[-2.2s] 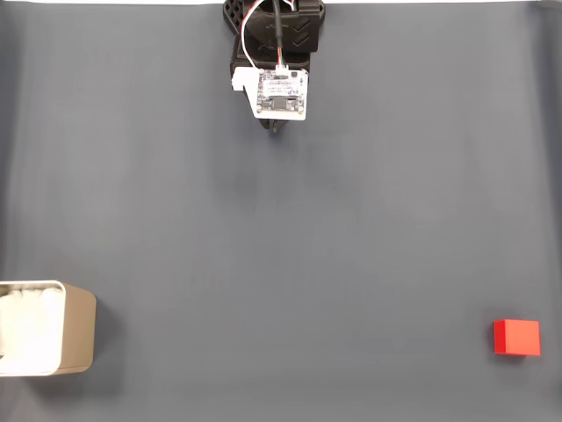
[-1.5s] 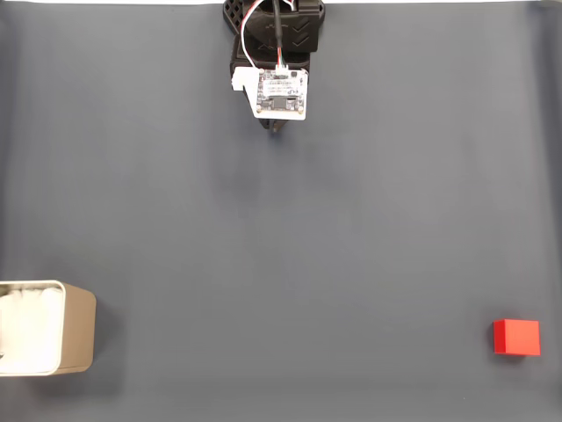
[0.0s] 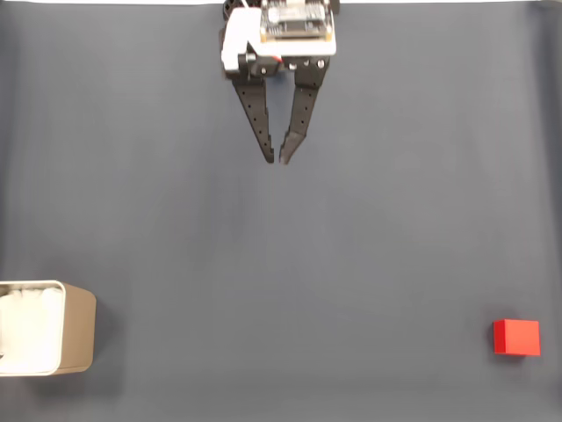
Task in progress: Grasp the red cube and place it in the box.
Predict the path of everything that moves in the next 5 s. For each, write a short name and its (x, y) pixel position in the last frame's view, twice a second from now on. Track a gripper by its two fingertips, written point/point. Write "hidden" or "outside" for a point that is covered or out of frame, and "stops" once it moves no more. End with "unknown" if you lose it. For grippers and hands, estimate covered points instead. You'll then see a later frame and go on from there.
black robot gripper: (271, 162)/(284, 163) (299, 185)/(312, 185) (365, 196)/(378, 193) (409, 211)/(425, 206) (444, 227)/(466, 218) (469, 247)/(502, 227) (483, 273)/(522, 247) (490, 296)/(530, 266) (497, 318)/(537, 284) (502, 330)/(541, 297) (506, 339)/(545, 303)

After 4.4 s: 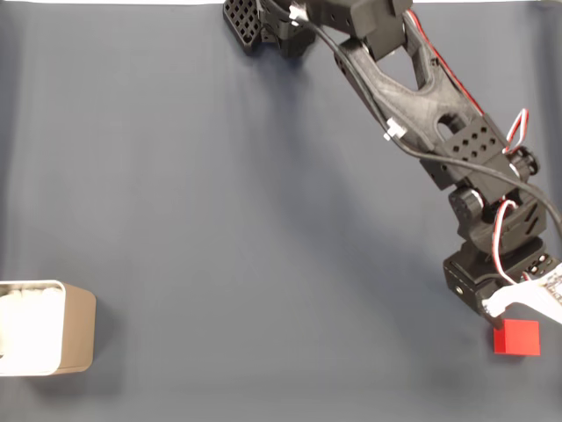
red cube: (516, 338) (520, 339) (523, 340) (527, 341) (533, 335) (538, 330) (539, 330) (538, 331) (532, 328) (523, 328) (485, 333)
black robot gripper: (501, 329)/(540, 296) (506, 337)/(544, 302) (510, 345)/(548, 307) (515, 353)/(551, 312) (522, 347)/(554, 312) (527, 342)/(556, 312) (528, 343)/(554, 315) (526, 343)/(553, 316) (519, 340)/(547, 313) (507, 341)/(539, 316) (466, 344)/(505, 324)

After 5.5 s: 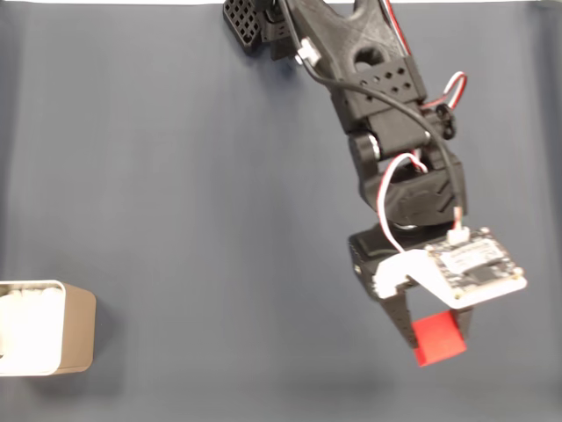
red cube: (438, 338) (331, 358) (250, 361) (175, 354) (88, 342) (23, 334) (1, 329) (0, 324) (0, 314) (0, 310) (11, 318)
black robot gripper: (415, 347)/(463, 335) (307, 361)/(358, 359) (226, 359)/(278, 368) (151, 349)/(203, 367) (64, 331)/(113, 361) (7, 321)/(45, 356) (0, 313)/(16, 350) (0, 305)/(7, 343) (0, 296)/(3, 334) (0, 293)/(5, 331) (0, 292)/(25, 333)

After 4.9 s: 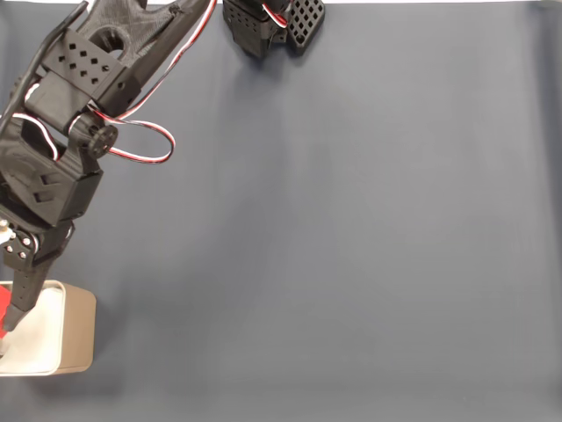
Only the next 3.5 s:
red cube: (0, 310) (41, 338) stops
black robot gripper: (0, 293)/(6, 331) (0, 288)/(76, 340) (0, 288)/(78, 338) (0, 277)/(46, 315) (61, 243)/(63, 258) (213, 191)/(222, 196) (276, 155)/(285, 157) (278, 129)/(285, 132)

